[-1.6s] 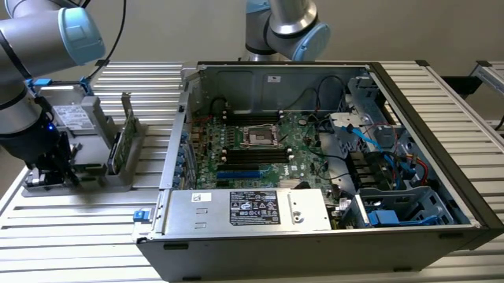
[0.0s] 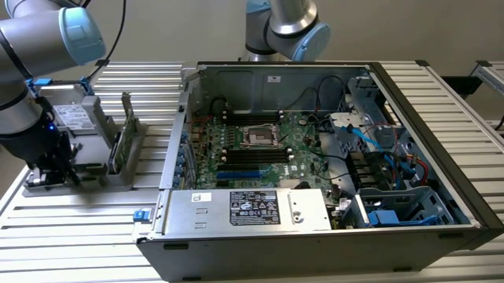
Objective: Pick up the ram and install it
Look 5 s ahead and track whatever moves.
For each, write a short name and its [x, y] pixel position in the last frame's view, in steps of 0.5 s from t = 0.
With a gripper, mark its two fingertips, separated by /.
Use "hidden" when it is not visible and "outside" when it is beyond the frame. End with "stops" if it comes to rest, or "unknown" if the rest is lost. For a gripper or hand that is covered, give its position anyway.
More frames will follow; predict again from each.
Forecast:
green RAM stick: [61, 183] [62, 182] [62, 181] [62, 180] [62, 179] [62, 177] [62, 176] [62, 174] [61, 173] [61, 171] [61, 166]
gripper: [70, 182]/[69, 184] [70, 181]/[69, 183] [70, 180]/[69, 182] [70, 179]/[69, 181] [69, 178]/[69, 179] [69, 176]/[69, 178] [69, 175]/[69, 177] [69, 174]/[68, 175] [68, 172]/[68, 174] [67, 170]/[67, 172] [66, 167]/[66, 168]

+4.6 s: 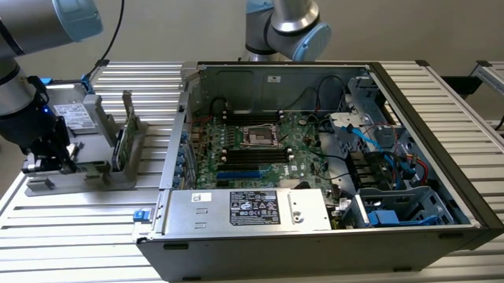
green RAM stick: [61, 171] [61, 165] [62, 160] [63, 155] [64, 150] [70, 143] [77, 137] [84, 130] [93, 123] [101, 115] [111, 108]
gripper: [67, 170]/[67, 171] [66, 166]/[65, 167] [64, 161]/[63, 162] [66, 155]/[65, 157] [71, 149]/[70, 151] [79, 143]/[78, 144] [87, 136]/[87, 138] [95, 129]/[95, 131] [103, 121]/[102, 123] [112, 114]/[112, 116] [123, 107]/[123, 108]

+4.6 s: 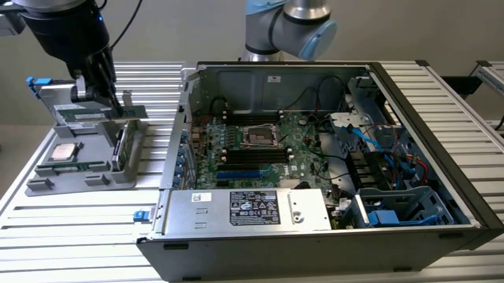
green RAM stick: [102, 114] [113, 107] [123, 101] [135, 97] [148, 95] [162, 95] [177, 94] [190, 95] [203, 95] [220, 96] [234, 97]
gripper: [115, 112]/[114, 114] [125, 105]/[125, 107] [136, 99]/[136, 101] [148, 96]/[148, 97] [161, 94]/[161, 95] [175, 93]/[175, 95] [189, 93]/[189, 95] [203, 93]/[203, 95] [217, 93]/[217, 95] [231, 94]/[231, 96] [245, 95]/[245, 96]

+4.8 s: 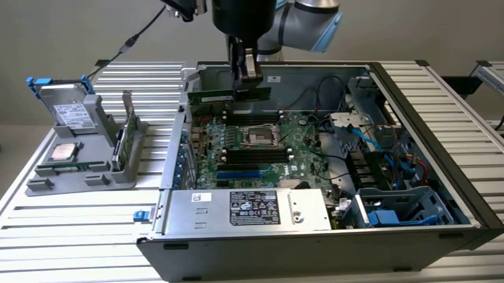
green RAM stick: [229, 96] [242, 98] [252, 99] [259, 101] [262, 103] [265, 105] [268, 107] [270, 109] [270, 111] stops
gripper: [239, 94]/[240, 96] [253, 96]/[253, 97] [262, 97]/[263, 99] [269, 99]/[269, 100] [273, 100]/[274, 102] [276, 102]/[276, 104] [278, 105]/[279, 106] [279, 108]/[280, 110] [280, 111]/[280, 112] stops

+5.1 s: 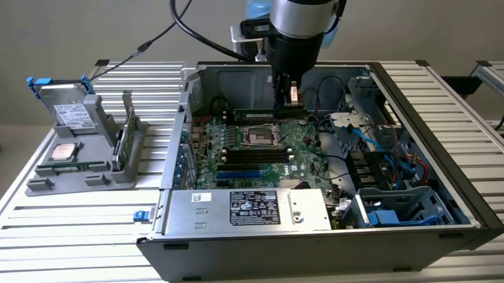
green RAM stick: [271, 115] [270, 115] [270, 115] [269, 116] [269, 116] [269, 117] [268, 120] [266, 123] [264, 126] [262, 129] [260, 132]
gripper: [279, 114]/[279, 115] [278, 115]/[279, 116] [278, 115]/[279, 116] [278, 115]/[279, 116] [278, 115]/[278, 116] [278, 117]/[278, 118] [277, 120]/[277, 121] [275, 123]/[275, 124] [273, 126]/[273, 127] [270, 129]/[270, 130] [268, 132]/[268, 133]

